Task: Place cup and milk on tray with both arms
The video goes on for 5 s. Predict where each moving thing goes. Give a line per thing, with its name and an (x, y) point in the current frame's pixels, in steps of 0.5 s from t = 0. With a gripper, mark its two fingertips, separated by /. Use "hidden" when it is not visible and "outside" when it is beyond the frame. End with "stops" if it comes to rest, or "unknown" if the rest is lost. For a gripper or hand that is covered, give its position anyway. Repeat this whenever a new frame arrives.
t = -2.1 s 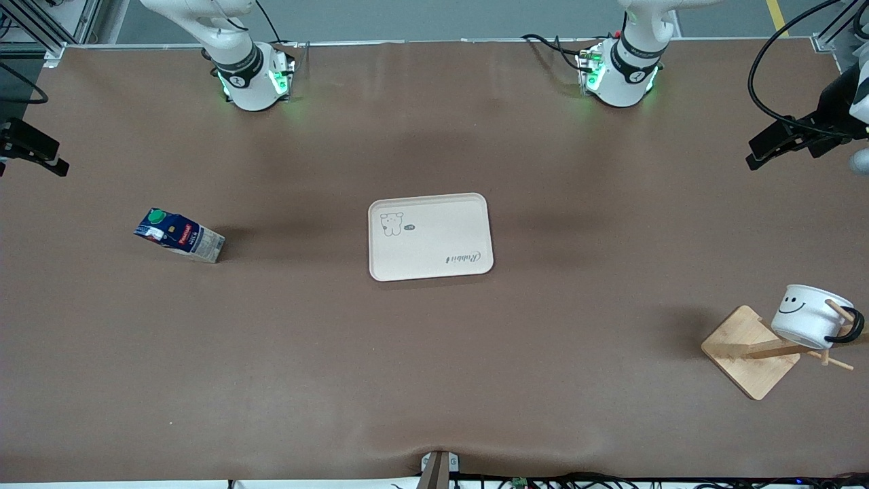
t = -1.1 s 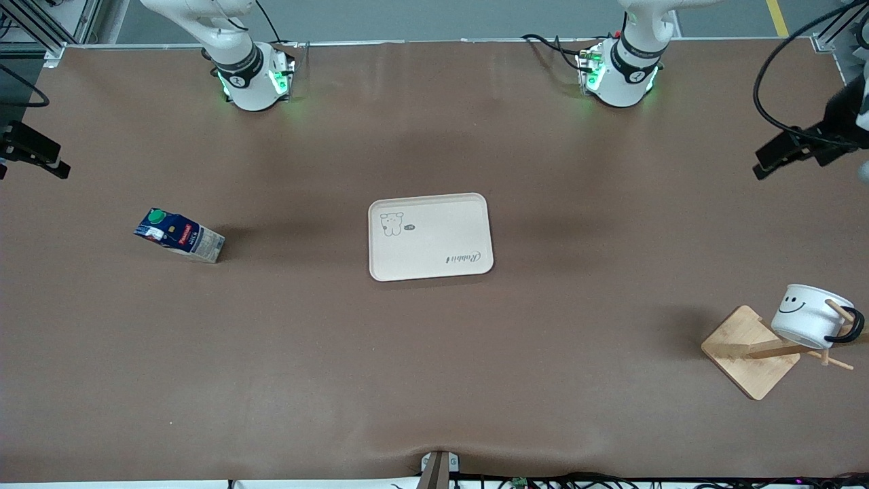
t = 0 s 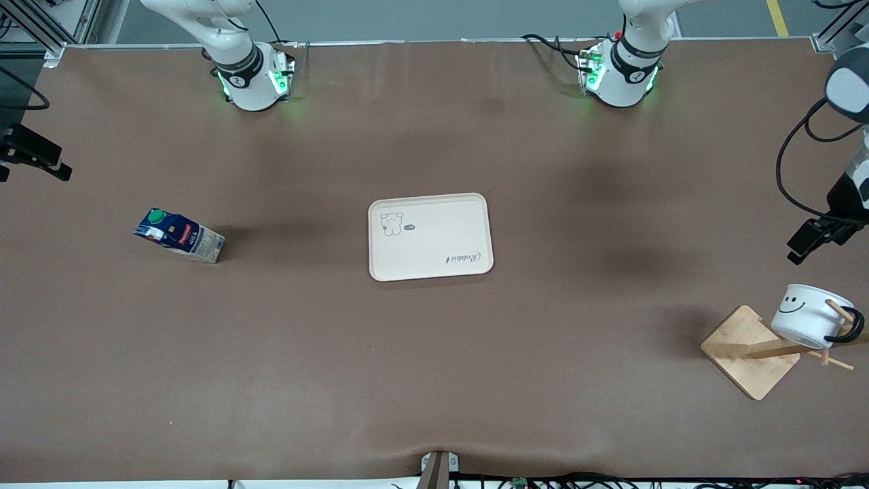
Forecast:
blue and white milk carton: (181, 235) (181, 235) (181, 235) (181, 235) (181, 235) (181, 235) (181, 235) (180, 235) (179, 231) (183, 227) (233, 227)
white smiley mug with black handle: (815, 315) (815, 315) (815, 315) (816, 318) (816, 320) (773, 305) (675, 268) (563, 247) hidden hidden hidden
robot's left gripper: (795, 262)/(835, 244) (778, 285)/(813, 269) (786, 300)/(818, 289) (788, 303)/(802, 298) (784, 310)/(788, 309) (741, 293)/(745, 293) (652, 250)/(656, 250) (537, 229)/(541, 229) (453, 206)/(456, 205) stops
robot's right gripper: (9, 176)/(67, 176) (10, 179)/(67, 179) (37, 206)/(88, 207) (71, 231)/(114, 234) (91, 234)/(130, 239) (109, 237)/(145, 247) (131, 226)/(164, 239) (135, 217)/(168, 230) (148, 219)/(180, 231) (147, 212)/(173, 219) (168, 226)/(195, 230)

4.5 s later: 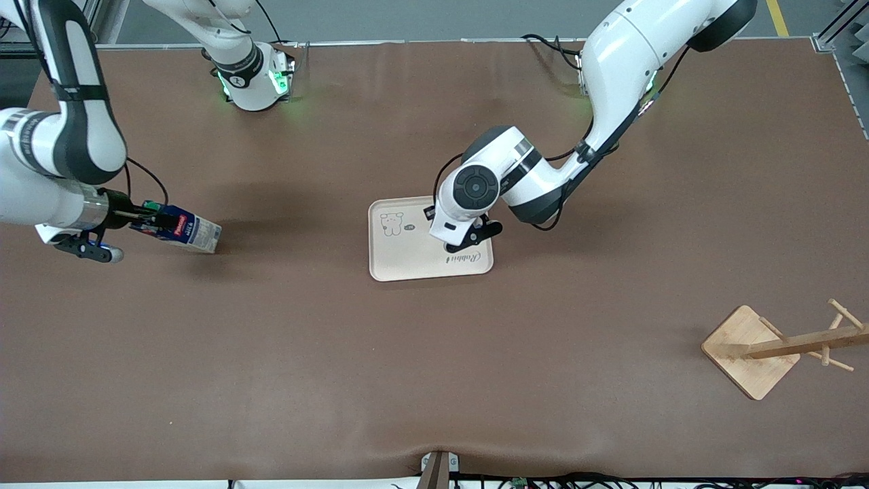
blue and white milk carton: (178, 227) (229, 227) (279, 227) (342, 226) (372, 227) (394, 227) stops
robot's left gripper: (445, 205)/(448, 204) (448, 208)/(452, 206) (437, 229)/(464, 217) (528, 236)/(571, 222) (653, 233)/(701, 217) (706, 228)/(756, 209) (733, 209)/(790, 191) (786, 194)/(847, 178) (787, 174)/(850, 163) (786, 178)/(849, 168) (783, 179)/(847, 169)
robot's right gripper: (149, 214)/(175, 221) (159, 225)/(186, 229) (238, 224)/(265, 229) (318, 214)/(345, 217) (352, 213)/(380, 215) (379, 210)/(406, 213) (387, 211)/(413, 214) (377, 212)/(417, 216) (375, 210)/(415, 214) (351, 196)/(395, 202) (240, 219)/(288, 225)

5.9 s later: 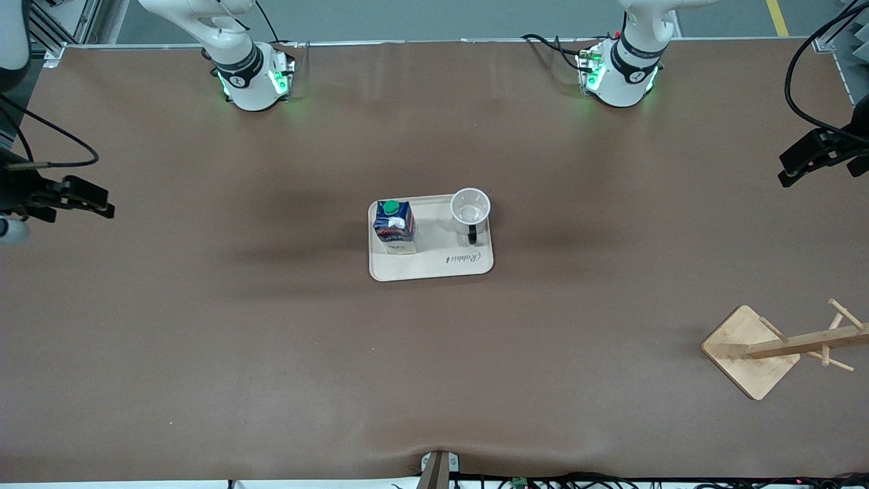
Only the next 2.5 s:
robot's left gripper: (784, 182)/(848, 172) (778, 174)/(843, 166) (735, 170)/(795, 163) (735, 162)/(796, 155) (735, 160)/(796, 153) unknown
robot's right gripper: (55, 216)/(109, 212) (32, 175)/(88, 172) (26, 179)/(83, 175) (15, 175)/(74, 172) (14, 175)/(73, 171) unknown

